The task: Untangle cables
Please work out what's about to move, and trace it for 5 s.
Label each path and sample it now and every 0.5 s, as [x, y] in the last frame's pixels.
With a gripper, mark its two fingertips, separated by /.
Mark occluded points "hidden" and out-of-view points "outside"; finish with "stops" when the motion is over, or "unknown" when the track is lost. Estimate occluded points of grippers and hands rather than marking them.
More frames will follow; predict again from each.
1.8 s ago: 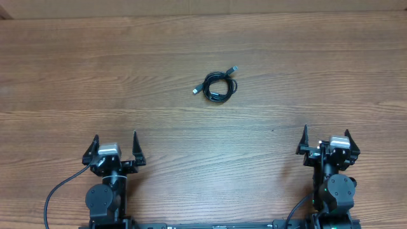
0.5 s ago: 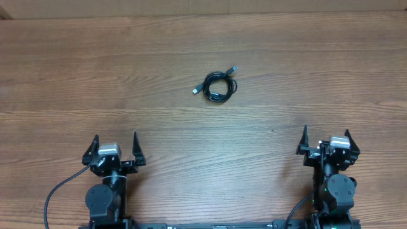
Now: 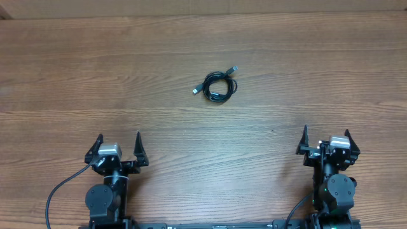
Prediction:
robot's left gripper: [103, 135]/[137, 133] [104, 135]/[138, 133] [111, 138]/[143, 135] [121, 72]/[161, 81] [128, 65]/[170, 68] [129, 71]/[166, 72] [111, 72]/[154, 72] [107, 82]/[150, 83] stops
robot's right gripper: [307, 127]/[344, 131] [298, 128]/[333, 129] [275, 135]/[302, 133] [253, 68]/[281, 60] [241, 74]/[269, 74] [237, 70]/[265, 71] [224, 90]/[248, 91] [220, 90]/[240, 78] [232, 86]/[251, 75] [222, 90]/[237, 79] [229, 93]/[229, 93]

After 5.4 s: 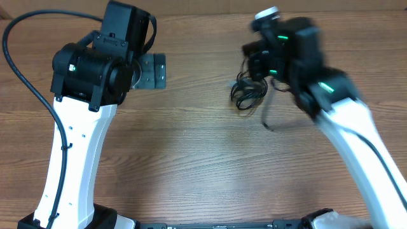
black cable bundle: [249, 91] [257, 102] [272, 141] [287, 137] [278, 114] [247, 87] [160, 55] [175, 84] [153, 88] [146, 91] [178, 102]
robot's left gripper: [113, 69]/[156, 69] [175, 45]/[208, 59] [208, 66]/[230, 76] [233, 83]/[248, 97] [248, 87]/[255, 107] [251, 94]/[251, 94] [89, 76]/[89, 76] [80, 87]/[80, 87] [89, 74]/[89, 74] [103, 60]/[103, 60] [23, 105]/[23, 105]
robot's right gripper: [247, 47]/[247, 47] [276, 71]/[276, 71] [324, 82]/[324, 82] [335, 58]/[335, 58] [360, 16]/[360, 16] [359, 24]/[359, 24] [390, 6]/[390, 6] outside [348, 8]/[348, 8] [268, 35]/[268, 35] outside

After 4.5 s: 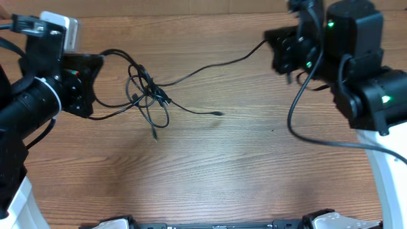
black cable bundle: [147, 92] [180, 102] [179, 94] [173, 82] [170, 78] [173, 97] [220, 80] [289, 46] [272, 42] [227, 54] [236, 79]
robot's left gripper: [99, 60]/[100, 60] [20, 110]/[20, 110] outside [78, 21]/[78, 21] outside [140, 14]/[140, 14] [137, 24]/[137, 24] [56, 51]/[56, 51] [43, 39]/[43, 39] outside outside
robot's right gripper: [275, 31]/[275, 31] outside outside [280, 22]/[280, 22] [211, 82]/[228, 56] [190, 97]/[198, 69] [195, 71]/[195, 71] [352, 19]/[352, 19] [271, 28]/[271, 28] [258, 34]/[259, 34] [259, 38]/[259, 37]

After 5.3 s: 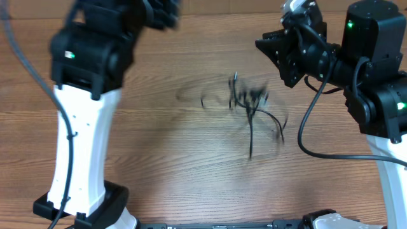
black cable bundle: [240, 107] [245, 127] [245, 127] [245, 127] [243, 127] [236, 121] [235, 122] [236, 139] stops
robot's left gripper: outside [187, 37]/[216, 59] [162, 20]/[202, 45] [157, 23]/[198, 47] [155, 30]/[195, 54] [154, 32]/[194, 56] [190, 40]/[220, 68] [194, 28]/[222, 55] [122, 9]/[167, 28] [115, 24]/[160, 40] [113, 28]/[158, 44]
robot's right gripper: [260, 41]/[262, 39] [272, 56]/[292, 44] [255, 104]/[272, 102] [253, 136]/[268, 135] [254, 149]/[254, 149] [237, 91]/[237, 91] [287, 27]/[287, 27] [260, 63]/[276, 57] [238, 96]/[242, 97] [222, 115]/[239, 132] [226, 131]/[240, 151]

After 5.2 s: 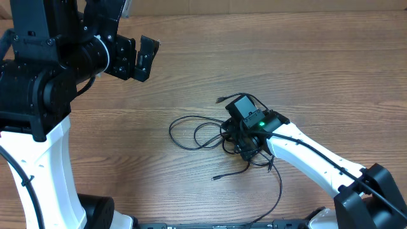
black cable bundle: [236, 139] [236, 139] [235, 139] [227, 133] [237, 117] [245, 103] [251, 100] [256, 100] [261, 106] [269, 100] [274, 96]
robot's left gripper: [113, 30]/[158, 46] [113, 31]/[158, 47] [113, 32]/[158, 48] [112, 32]/[157, 48] [139, 31]/[176, 48] [196, 48]/[213, 72] [212, 19]/[228, 60] [219, 21]/[233, 62] [231, 26]/[242, 69] [234, 28]/[244, 71] [259, 50]/[263, 71]
robot's right gripper: [229, 129]/[243, 149] [238, 130]/[245, 141] [242, 140]/[242, 140] [213, 90]/[213, 90] [236, 76]/[236, 76] [270, 60]/[270, 60] [271, 57]/[271, 57] [272, 54]/[272, 54] [270, 54]/[270, 54] [290, 36]/[290, 36] [281, 42]/[281, 42]

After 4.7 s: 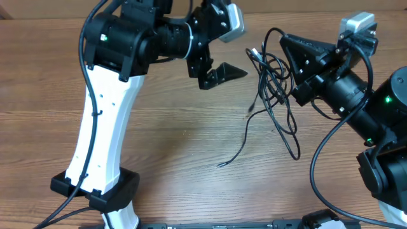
black cable bundle: [272, 95] [275, 96] [235, 79] [180, 85] [142, 90] [174, 83] [193, 78] [193, 73] [193, 69] stops
robot's left gripper: [238, 30]/[247, 73] [259, 59]/[259, 59] [176, 35]/[176, 35] [113, 50]/[113, 50] [117, 27]/[117, 27] [167, 24]/[167, 24] [178, 32]/[178, 32] [175, 27]/[175, 27] [175, 14]/[175, 14] stops
robot's right gripper: [284, 39]/[284, 39] [281, 42]/[281, 42] [299, 33]/[299, 33] outside [323, 37]/[347, 33] [219, 99]/[237, 71] [209, 93]/[227, 67] [211, 52]/[232, 43] [209, 53]/[229, 49] [212, 50]/[225, 47] [209, 46]/[222, 44]

